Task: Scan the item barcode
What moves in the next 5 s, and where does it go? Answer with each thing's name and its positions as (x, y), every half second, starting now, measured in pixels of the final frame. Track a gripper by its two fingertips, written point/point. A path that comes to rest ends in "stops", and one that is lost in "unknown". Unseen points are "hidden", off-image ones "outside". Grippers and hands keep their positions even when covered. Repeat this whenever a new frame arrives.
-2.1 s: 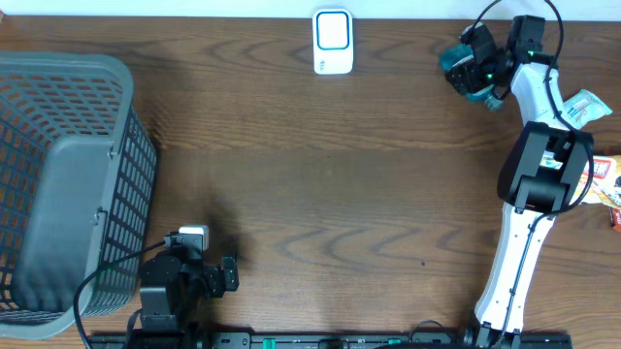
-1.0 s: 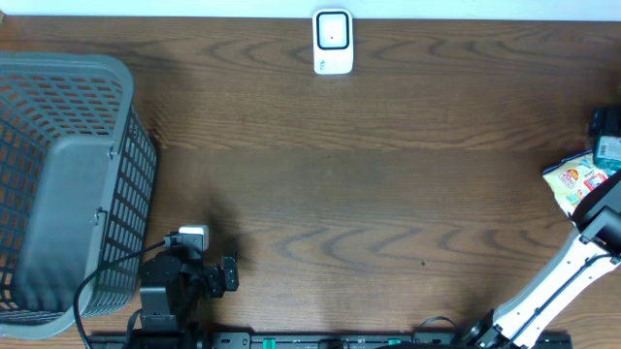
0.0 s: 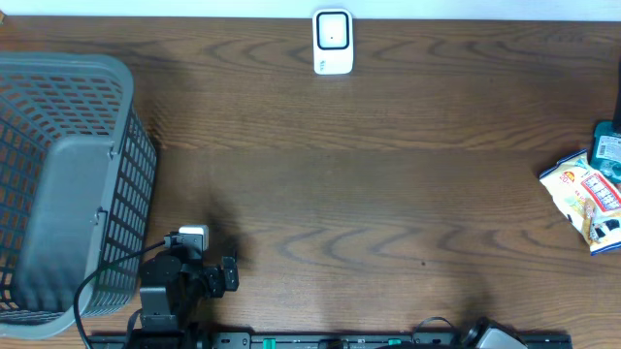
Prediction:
robot's right gripper: outside (614, 127)/outside (563, 148)/outside (520, 184)/outside (478, 205)/(564, 175) (458, 210)/(531, 186) (446, 200)/(511, 182) (446, 196)/(503, 187) (447, 200)/(502, 194) stops

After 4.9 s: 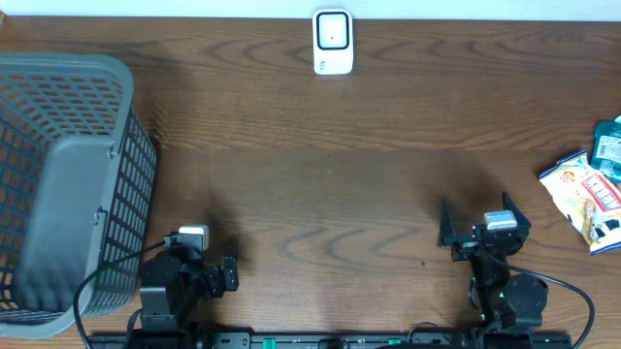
robot's left gripper: (190, 248)/(234, 249) (187, 234)/(233, 236) (171, 202)/(221, 204) (163, 202)/(214, 202) stops

